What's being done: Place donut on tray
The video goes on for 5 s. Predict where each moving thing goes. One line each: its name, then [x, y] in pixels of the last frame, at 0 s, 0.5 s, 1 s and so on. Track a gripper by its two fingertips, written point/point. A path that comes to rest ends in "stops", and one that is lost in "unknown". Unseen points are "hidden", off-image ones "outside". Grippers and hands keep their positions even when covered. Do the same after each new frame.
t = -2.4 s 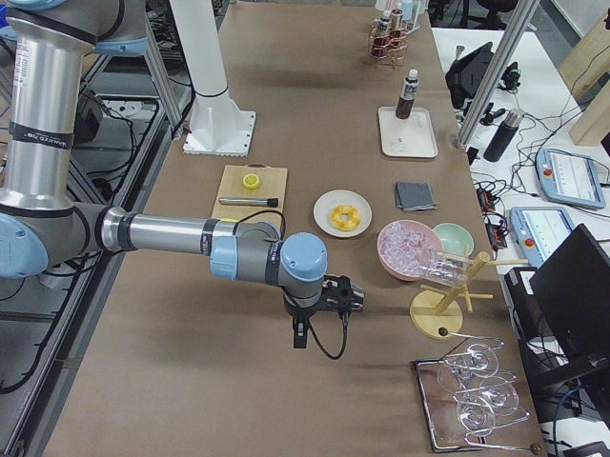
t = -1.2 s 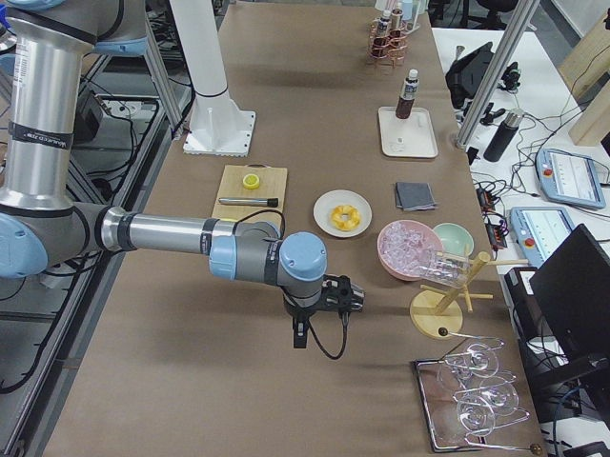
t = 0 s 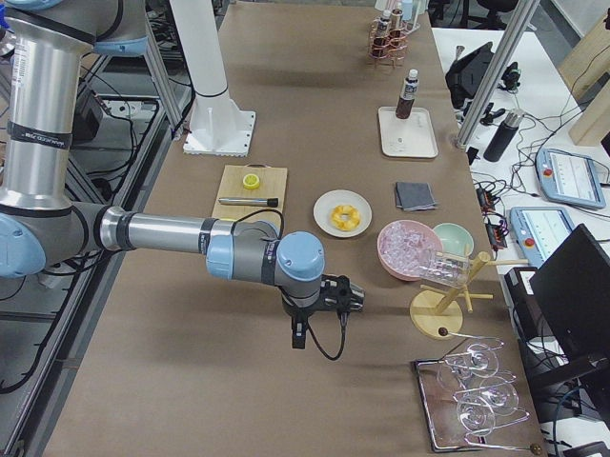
gripper: [298, 348]/[300, 329] [296, 349]/[298, 331] [294, 350]/[296, 332] [292, 351]/[295, 333] [291, 351]/[294, 333] [291, 351]/[294, 333] [291, 351]/[294, 333] [294, 345]/[297, 327] [299, 336]/[302, 319] [305, 327]/[307, 310] [316, 296]/[318, 280]

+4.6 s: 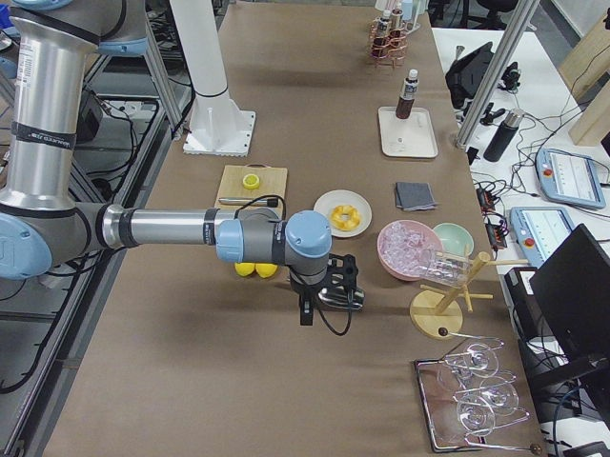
white plate: [342, 213] [342, 213] [342, 213] [342, 213] [342, 213] [342, 209] [342, 205] [354, 187] [372, 160] [390, 134] [400, 132]
yellow glazed donut: [345, 217] [345, 217] [345, 217] [345, 217] [345, 217] [345, 213] [345, 209] [357, 190] [374, 164] [392, 138] [402, 135]
gripper: [306, 325]/[308, 308] [319, 286]/[322, 270] [332, 248]/[336, 233] [333, 238]/[338, 223] [327, 245]/[333, 230] [329, 237]/[333, 226] [331, 229]/[334, 221] [342, 207]/[346, 201] [359, 178]/[363, 172] [376, 149]/[379, 143] [381, 146]/[385, 140]

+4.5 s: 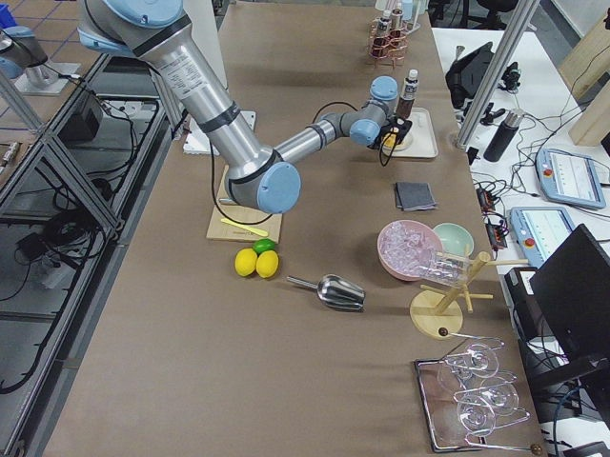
white plate: [390, 134] [400, 132] [410, 130] stops
yellow glazed donut: [392, 138] [402, 135] [412, 133] stops
gripper: [376, 149]/[379, 143] [381, 146]/[385, 140] [387, 144]/[391, 137] [386, 145]/[389, 135] [383, 147]/[386, 135] [360, 199]/[363, 186] [337, 251]/[339, 237] [316, 299]/[318, 284] [311, 317]/[313, 301] [306, 335]/[308, 319] [303, 345]/[305, 328]

